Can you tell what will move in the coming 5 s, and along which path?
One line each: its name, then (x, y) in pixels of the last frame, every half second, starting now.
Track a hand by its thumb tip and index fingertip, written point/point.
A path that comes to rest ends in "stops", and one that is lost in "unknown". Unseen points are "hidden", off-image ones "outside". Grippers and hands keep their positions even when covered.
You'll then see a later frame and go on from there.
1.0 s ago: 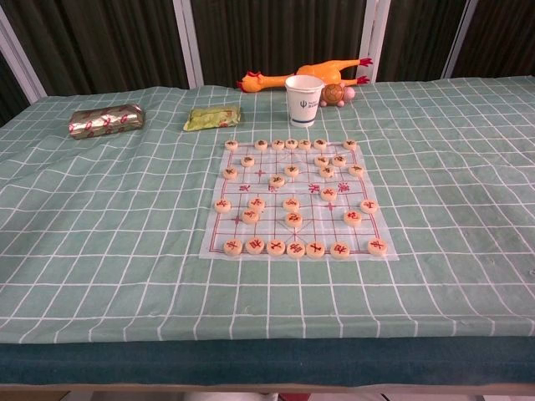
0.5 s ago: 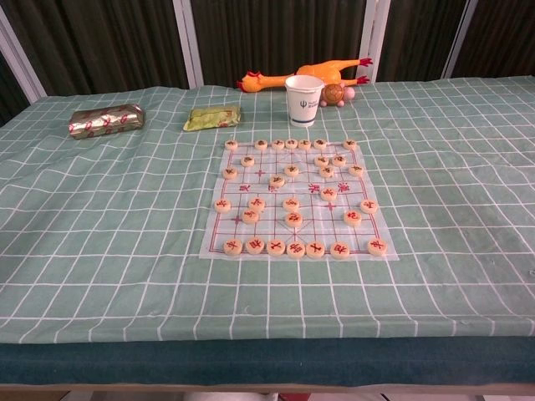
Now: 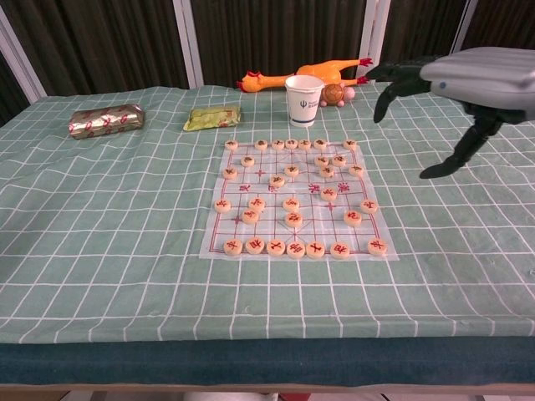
round xiangqi piece with red soldier character: (291, 205) (291, 205) (291, 205) (291, 205) (291, 205) (292, 203) (287, 176) (278, 164) (273, 175) stops
silver and black robot hand: (421, 175)/(376, 120) (334, 184)/(313, 160) (302, 198)/(290, 181) (293, 206)/(283, 191) (295, 211)/(285, 196) (294, 211)/(288, 196) (288, 185)/(283, 169) (277, 172)/(275, 157) (274, 182)/(271, 168) (291, 174)/(280, 148) (333, 151)/(304, 92)

